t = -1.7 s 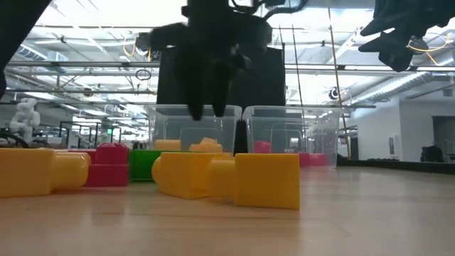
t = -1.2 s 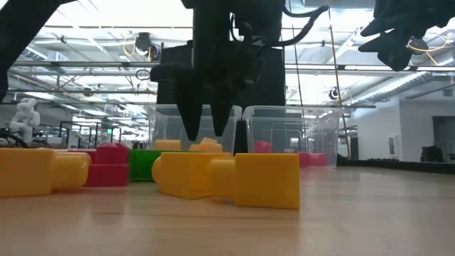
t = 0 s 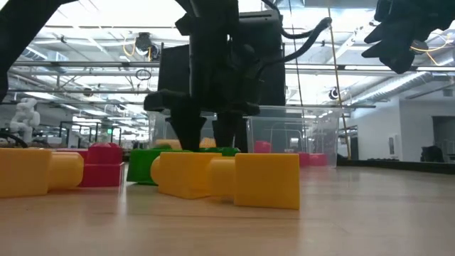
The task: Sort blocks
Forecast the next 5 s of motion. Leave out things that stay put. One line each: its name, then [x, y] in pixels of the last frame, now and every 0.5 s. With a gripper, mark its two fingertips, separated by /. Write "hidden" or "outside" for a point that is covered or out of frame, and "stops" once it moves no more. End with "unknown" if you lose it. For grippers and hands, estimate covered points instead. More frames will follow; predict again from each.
long green block: [208, 161] [209, 161] [237, 140] hidden hidden hidden hidden hidden hidden hidden hidden
robot's left gripper: [223, 163]/[198, 167] [218, 177]/[199, 180] [234, 157]/[231, 158] [317, 6]/[320, 0] outside outside outside outside outside [292, 23]/outside [285, 140]/[292, 131]
robot's right gripper: [364, 43]/[362, 56] [364, 43]/[362, 56] [364, 43]/[362, 56] [363, 45]/[361, 57] [367, 51]/[366, 63] [372, 57]/[371, 69] stops

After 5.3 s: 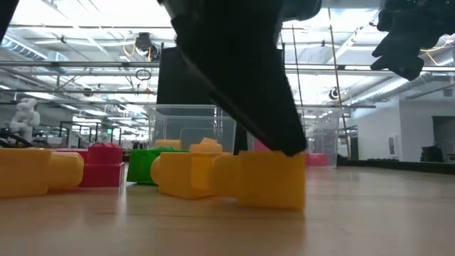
yellow block: [260, 179] [259, 183] [241, 144] [224, 104] [206, 64] [195, 88] [183, 112] [192, 142] stops
yellow block: [190, 175] [127, 174] stops
robot's left gripper: [287, 161]/[294, 155] [273, 213]/[277, 226] [297, 173]/[302, 175] [263, 51]/[268, 50] [211, 67]/[215, 67] [187, 108]/[190, 109] [186, 118]/[191, 118] [192, 97]/[195, 98] [193, 61]/[185, 59] [164, 113]/[149, 112] [174, 143]/[156, 146]

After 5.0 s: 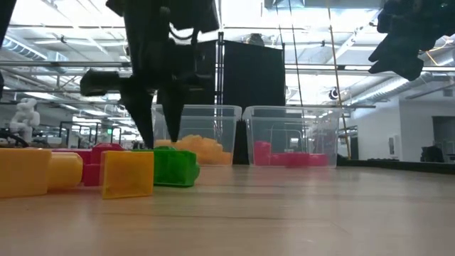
long green block: [164, 161] [173, 161] [219, 118] [265, 75] hidden hidden hidden hidden hidden hidden hidden
robot's left gripper: [174, 143]/[156, 146] [185, 168]/[167, 173] [187, 177]/[179, 180] [266, 96]/[265, 98] outside outside outside outside outside outside [198, 97]/[187, 94]

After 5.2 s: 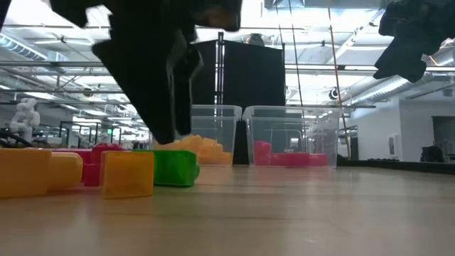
yellow block: [127, 174] [116, 174] [107, 174] stops
robot's left gripper: [187, 135]/[172, 139] [196, 161]/[181, 167] [183, 191]/[171, 196] [225, 163]/[224, 164] outside outside outside outside outside outside [85, 5]/outside

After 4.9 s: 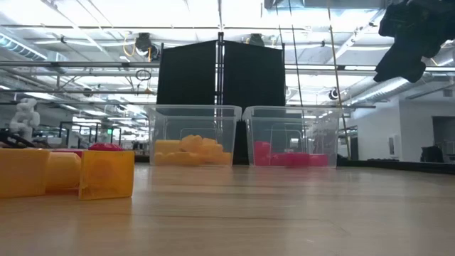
yellow block: [33, 172] [33, 172] [34, 171] [30, 175] [18, 183] stops
red block: [103, 165] [103, 165] [103, 165] [103, 165] [103, 165] [106, 165] [117, 164] [117, 164] [117, 164] [121, 164] [128, 164]
red block: [73, 164] [73, 164] [73, 164] [73, 164] [75, 164] [80, 163] [95, 160] stops
robot's left gripper: outside [62, 88]/[58, 83] [73, 137]/[61, 138] [65, 175]/[46, 176] [68, 188]/[57, 189] [86, 169]/[83, 169] [153, 122]/[153, 122] [124, 111]/[124, 109] [106, 129]/[107, 121] [103, 173]/[102, 175] [106, 176]/[106, 177]

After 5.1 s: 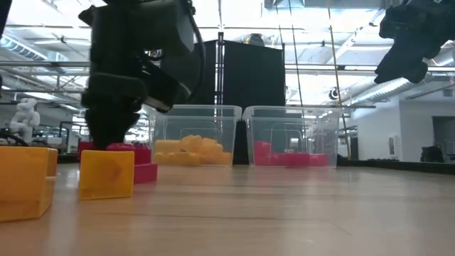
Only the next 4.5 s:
red block: [97, 158] [154, 130] [211, 102] [267, 75] [277, 126] [283, 151] stops
robot's left gripper: [111, 172]/[112, 173] [184, 113]/[187, 112] [261, 44]/[266, 41] [271, 66]/[276, 65] [270, 86]/[282, 84] [260, 22]/[276, 13] [191, 11]/outside [147, 77]/[182, 74] [97, 120]/[128, 131] [91, 165]/[123, 176]

